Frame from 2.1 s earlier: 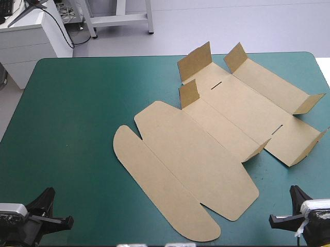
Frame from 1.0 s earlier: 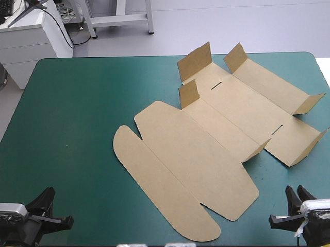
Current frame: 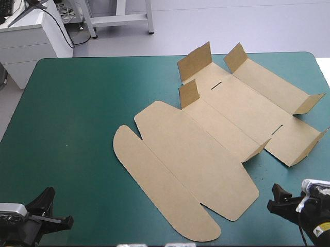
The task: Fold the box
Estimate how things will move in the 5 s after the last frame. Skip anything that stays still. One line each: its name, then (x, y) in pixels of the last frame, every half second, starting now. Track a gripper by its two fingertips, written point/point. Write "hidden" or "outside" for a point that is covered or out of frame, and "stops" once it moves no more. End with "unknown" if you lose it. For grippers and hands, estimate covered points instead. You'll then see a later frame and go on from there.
brown cardboard box: (218, 138) (218, 138) (218, 138) (218, 137) (213, 141) (194, 151) (180, 160) (175, 163) (173, 163) stops
right gripper: (276, 184)/(306, 187) (265, 147)/(291, 156) (254, 145)/(271, 156) (258, 145)/(266, 151) (258, 142)/(261, 143) (240, 136)/(243, 136) (213, 130)/(216, 129) (192, 122)/(193, 120) (180, 116)/(181, 114) (174, 112)/(174, 110) (171, 112)/(179, 101)

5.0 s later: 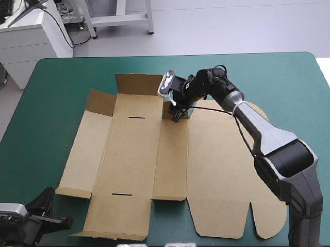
brown cardboard box: (173, 161) (173, 161) (173, 161) (173, 161) (173, 161) (174, 160) (178, 159) (184, 158) (186, 157) (188, 155) (179, 151)
left gripper: (49, 187)/(53, 187) (40, 187)/(62, 187) (40, 176)/(71, 174) (50, 157)/(77, 154) (56, 157)/(75, 151) (71, 168)/(86, 167) (85, 175)/(98, 173) (92, 175)/(105, 171) (98, 179)/(108, 177) (102, 177)/(105, 176) (92, 156)/(94, 156)
right gripper: (171, 112)/(179, 100) (198, 108)/(221, 100) (227, 136)/(253, 129) (256, 172)/(285, 163) (267, 201)/(272, 199) (265, 213)/(268, 209) stops

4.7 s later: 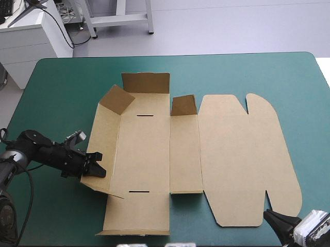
brown cardboard box: (189, 154) (174, 149) (168, 159) (169, 165) (171, 171) (171, 174) (170, 175) (170, 175) (173, 176) (176, 178) (176, 178)
left gripper: (103, 175)/(106, 174) (87, 147)/(89, 147) (98, 124)/(99, 125) (114, 117)/(115, 119) (131, 115)/(132, 117) (136, 116)/(136, 118) (135, 117)/(135, 119) (135, 117)/(135, 119) (138, 119)/(138, 121) (142, 121)/(142, 123) (142, 121)/(142, 123)
right gripper: (264, 214)/(267, 210) (264, 214)/(267, 210) (264, 214)/(267, 210) (264, 214)/(267, 210) (264, 214)/(267, 210) (264, 214)/(267, 210) (262, 214)/(269, 208) (265, 194)/(288, 189) (263, 153)/(299, 149) (254, 116)/(286, 113) (252, 108)/(280, 108)

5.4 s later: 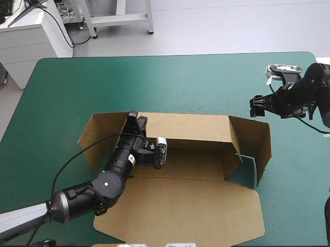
brown cardboard box: (176, 178) (173, 178) (172, 179) (172, 179) (172, 179) (172, 179) (172, 179) (171, 178) (169, 178) (171, 176) (174, 173)
left gripper: (142, 121)/(142, 123) (142, 121)/(142, 123) (142, 121)/(142, 123) (142, 121)/(142, 123) (142, 121)/(142, 123) (142, 121)/(142, 123) (141, 121)/(142, 123) (140, 121)/(141, 123) (140, 120)/(140, 122) (141, 113)/(138, 136) (138, 106)/(137, 141)
right gripper: (254, 114)/(282, 116) (256, 142)/(282, 142) (232, 163)/(240, 156) (227, 164)/(233, 159) (222, 165)/(227, 161) (217, 165)/(220, 163) (210, 161)/(213, 159) (214, 153)/(218, 151) (219, 151)/(230, 146) (217, 142)/(226, 138) (217, 131)/(224, 129)

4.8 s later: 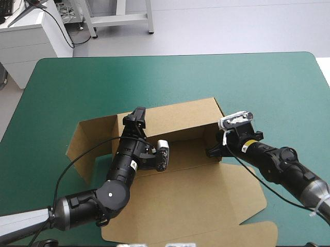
brown cardboard box: (172, 175) (177, 169) (182, 163) (186, 161) (188, 162) (188, 164) (184, 169) (185, 173) stops
left gripper: (141, 108)/(137, 144) (133, 104)/(138, 137) (125, 99)/(138, 129) (104, 99)/(116, 123) (76, 102)/(79, 118) (59, 103)/(58, 115) (59, 101)/(60, 114) (59, 100)/(61, 113) stops
right gripper: (217, 136)/(224, 133) (218, 124)/(224, 122) (220, 112)/(225, 111) (223, 107)/(227, 106) (226, 107)/(229, 106) (227, 111)/(230, 110) (225, 122)/(229, 121) (221, 127)/(225, 126) (214, 127)/(228, 125) (208, 112)/(231, 108) (213, 101)/(239, 97)

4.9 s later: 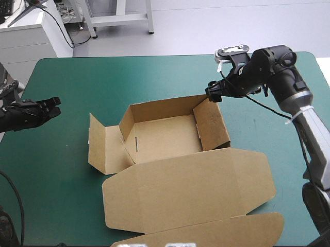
brown cardboard box: (186, 175) (186, 175) (186, 175) (186, 173) (188, 160) (191, 146) (172, 140) (162, 138) (168, 137) (175, 137) (182, 138)
left gripper: (59, 99)/(60, 112) (60, 98)/(62, 111) (59, 97)/(62, 110) (59, 97)/(61, 110) (59, 97)/(61, 110) (59, 98)/(61, 110) (59, 104)/(61, 116) (89, 105)/(90, 113) (98, 104)/(99, 110) (106, 102)/(106, 107) (112, 100)/(112, 104)
right gripper: (213, 100)/(238, 97) (216, 107)/(241, 103) (211, 121)/(235, 116) (209, 130)/(232, 125) (226, 115)/(240, 111) (243, 99)/(248, 98) (235, 90)/(239, 89) (221, 88)/(226, 87) (222, 87)/(227, 86) (224, 86)/(229, 84) (226, 86)/(230, 85)

